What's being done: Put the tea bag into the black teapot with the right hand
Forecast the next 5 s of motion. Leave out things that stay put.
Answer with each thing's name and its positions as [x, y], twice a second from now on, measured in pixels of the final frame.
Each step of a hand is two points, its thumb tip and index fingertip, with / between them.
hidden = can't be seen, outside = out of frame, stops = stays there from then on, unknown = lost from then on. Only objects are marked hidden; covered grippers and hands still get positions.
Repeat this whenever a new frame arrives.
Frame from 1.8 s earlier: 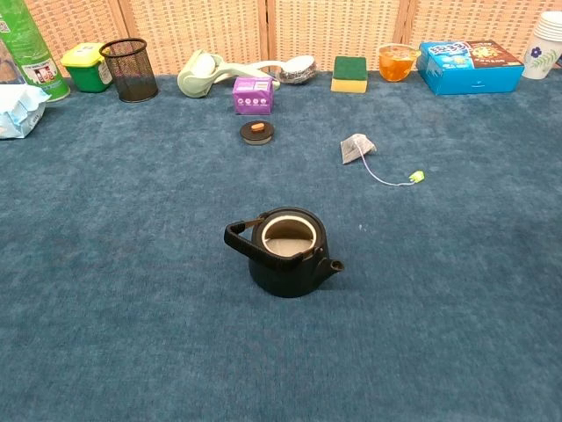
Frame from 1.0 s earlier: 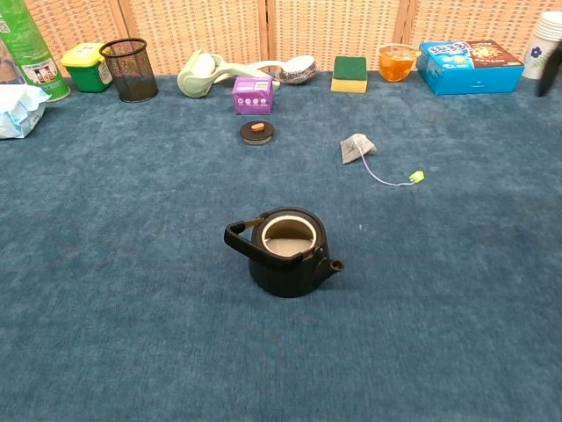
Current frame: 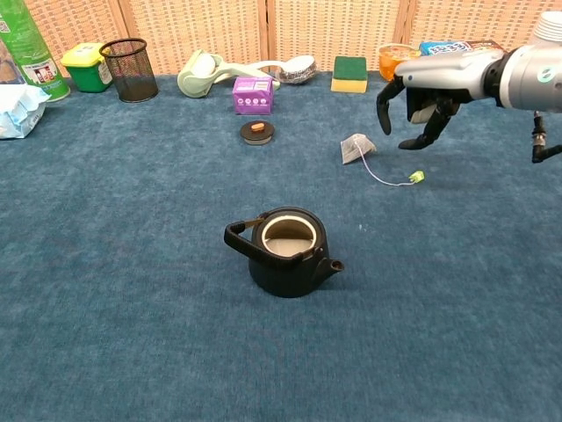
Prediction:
tea bag with green tag: [358, 149] [358, 149] [358, 149] [358, 149] [358, 149] [358, 149] [358, 149] [359, 148] [371, 159] [365, 204] [366, 227]
five-fingered robot hand: [400, 146]/[387, 134] [411, 166]/[401, 156] [416, 174]/[409, 164] [418, 177]/[414, 170] [416, 178]/[417, 173] [415, 178]/[414, 172] [413, 162]/[413, 156] [411, 142]/[412, 136] [411, 109]/[411, 99] [410, 81]/[410, 69] [390, 79]/[389, 65]

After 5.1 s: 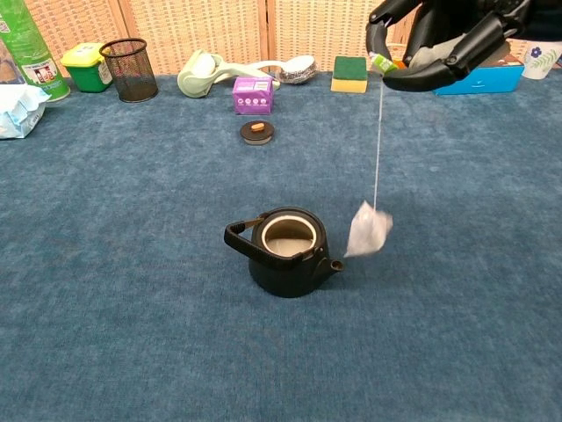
tea bag with green tag: [368, 230] [350, 235] [334, 247] [323, 248] [322, 240] [302, 220] [293, 229] stops
five-fingered robot hand: [385, 80]/[384, 66] [363, 99]/[361, 85] [342, 116]/[339, 102] [320, 105]/[318, 91] [307, 92]/[307, 78] [298, 93]/[298, 79] [291, 116]/[290, 102] [311, 141]/[310, 129] [351, 157]/[350, 146] [393, 174]/[383, 160] [406, 178]/[359, 145]

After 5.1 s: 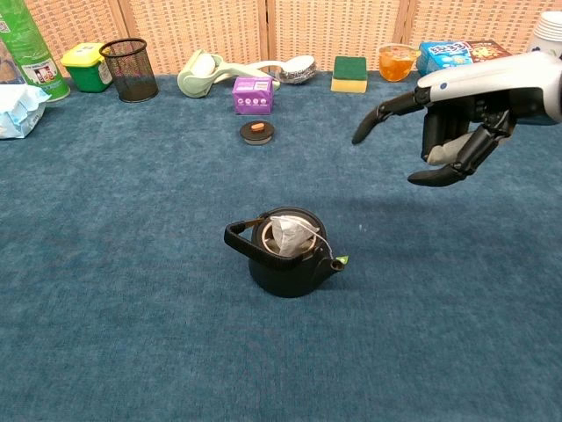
five-fingered robot hand: [408, 179]/[354, 142] [406, 175]/[342, 194] [380, 189]/[321, 215] [355, 188]/[300, 214] [335, 207]/[284, 229] [333, 219]/[286, 232] [332, 220]/[285, 236] [335, 212]/[290, 230] [336, 211]/[287, 232] [337, 208]/[286, 231] [342, 214]/[290, 238]

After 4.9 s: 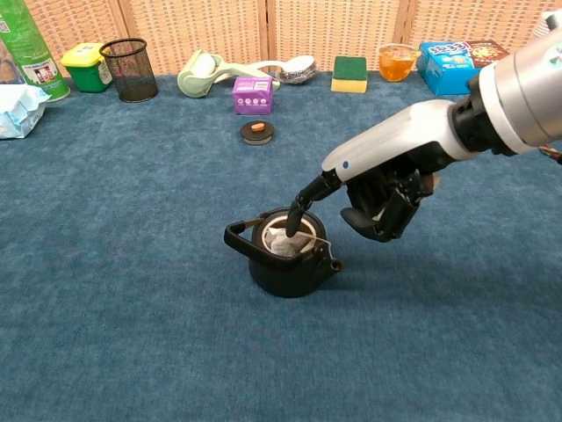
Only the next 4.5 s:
five-fingered robot hand: [342, 212]/[290, 236] [342, 224]/[293, 246] [339, 231]/[292, 251] [346, 193]/[292, 214] [393, 126]/[333, 140] [437, 84]/[379, 75] [508, 85]/[458, 57] [545, 85]/[501, 47] outside outside

